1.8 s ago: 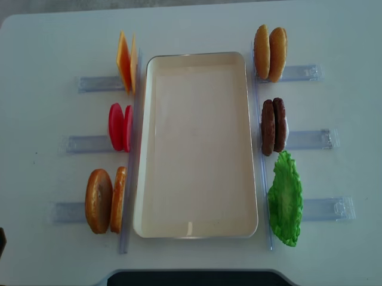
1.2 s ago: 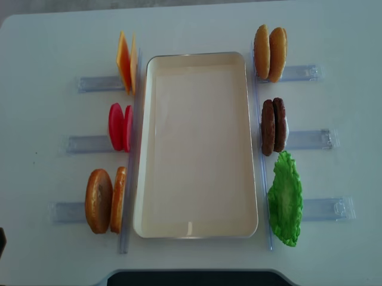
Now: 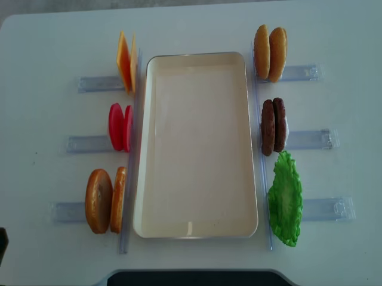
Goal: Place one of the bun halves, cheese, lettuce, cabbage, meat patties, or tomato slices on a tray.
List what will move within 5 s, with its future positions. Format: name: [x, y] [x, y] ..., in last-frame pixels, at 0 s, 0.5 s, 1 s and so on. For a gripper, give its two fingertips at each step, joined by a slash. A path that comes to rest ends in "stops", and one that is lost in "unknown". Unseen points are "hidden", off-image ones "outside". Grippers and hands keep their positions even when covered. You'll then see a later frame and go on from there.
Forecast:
black robot gripper: outside outside outside outside outside [19, 120]/[0, 130] [22, 147]/[0, 157] [34, 167]/[7, 177] [58, 169]/[24, 178] [80, 179]/[47, 184] [115, 176]/[82, 177]

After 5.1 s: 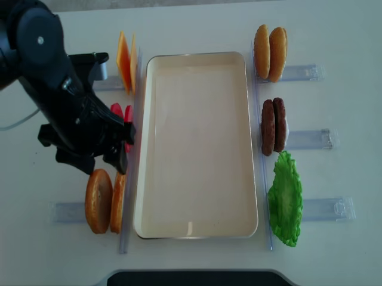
black robot gripper: [124, 173]/[91, 174] [139, 181]/[107, 181] [132, 187]/[100, 186] [125, 192]/[92, 192] [120, 196]/[87, 196] [121, 198]/[91, 198] [123, 202]/[94, 200] [126, 204]/[99, 201] [128, 202]/[101, 199] [125, 201]/[104, 199] [119, 200]/[107, 198]

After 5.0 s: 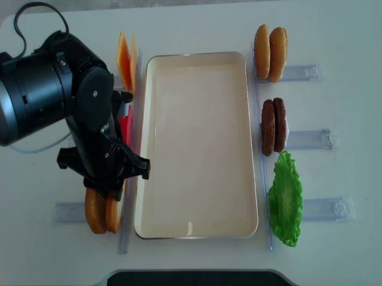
flat bun half with white cut face: [116, 200] [116, 200] [122, 173] [125, 169] [143, 157] [180, 140] [182, 148] [187, 153] [192, 159] [197, 167] [196, 176]
black robot gripper: [119, 200]/[107, 198] [119, 200]/[107, 198] [122, 172]/[110, 171] [123, 169]/[112, 168] [139, 159]/[129, 159] [172, 142]/[163, 145] [173, 147]/[163, 151] [177, 153]/[167, 157] [181, 158]/[172, 163] [185, 166]/[177, 171] [184, 174]/[176, 179]

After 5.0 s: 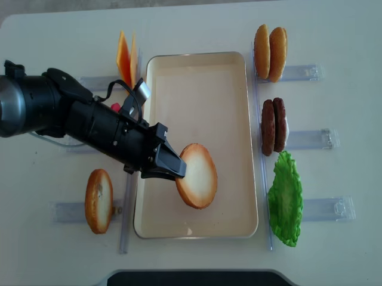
flat bun half with white cut face: [196, 176] [193, 177] [194, 177] [194, 177] [194, 176] [195, 174] [200, 176] [203, 178] [202, 182] [201, 185] [199, 186]
black robot gripper: [184, 174]/[176, 179] [182, 175]/[174, 180] [183, 175]/[176, 180] [185, 175]/[177, 180] [185, 174]/[177, 179] [185, 173]/[177, 178] [190, 175]/[183, 180] [193, 176]/[185, 182] [192, 180]/[184, 185] [191, 183]/[181, 188] [189, 186]/[179, 191]

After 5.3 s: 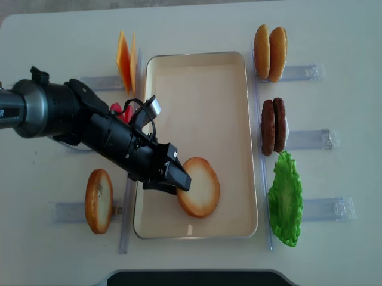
black robot gripper: [189, 187]/[177, 192] [179, 174]/[167, 179] [169, 161]/[157, 165] [145, 146]/[133, 148] [107, 130]/[93, 130] [75, 130]/[62, 129] [35, 136]/[22, 137] outside outside outside outside

